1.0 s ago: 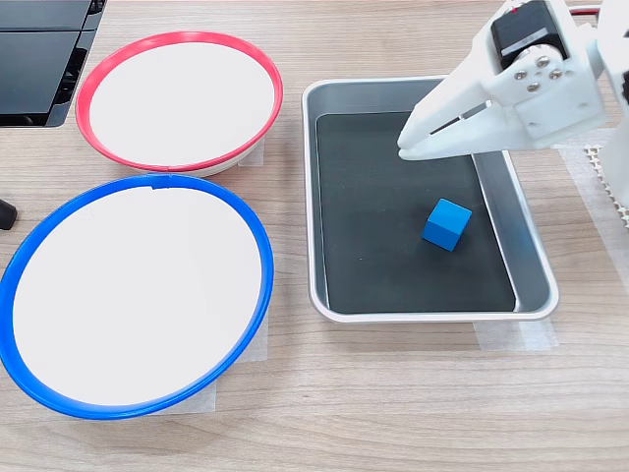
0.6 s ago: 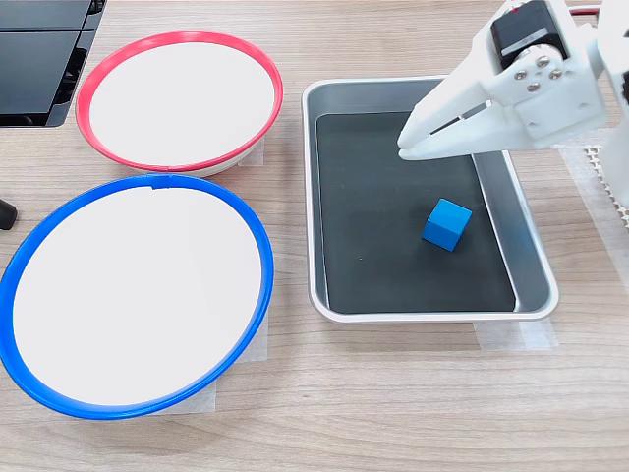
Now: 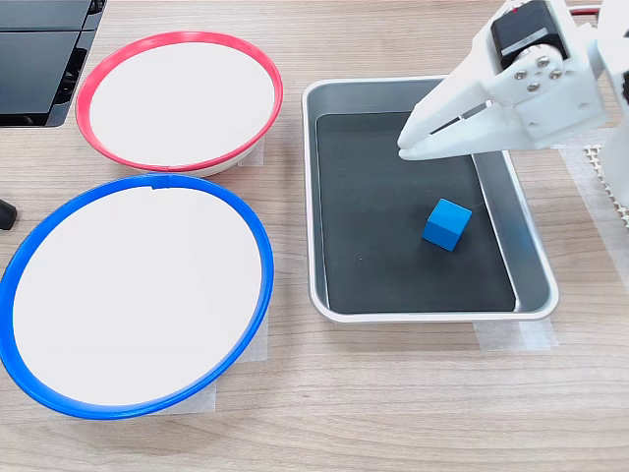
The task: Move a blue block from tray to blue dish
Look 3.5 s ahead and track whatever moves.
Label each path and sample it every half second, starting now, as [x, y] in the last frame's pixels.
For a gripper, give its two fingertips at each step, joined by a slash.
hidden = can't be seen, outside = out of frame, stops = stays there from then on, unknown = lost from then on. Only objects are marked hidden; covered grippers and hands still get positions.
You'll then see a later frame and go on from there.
blue block: [447, 224] [447, 224] [447, 224] [444, 221] [354, 161] [282, 215] [210, 269] [138, 323]
white robot gripper: [399, 145]/[400, 154] [438, 144]/[442, 153] [429, 174]/[492, 195] [421, 218]/[464, 232] [328, 156]/[379, 174] [314, 127]/[350, 142] [301, 97]/[320, 109] [287, 67]/[291, 77]

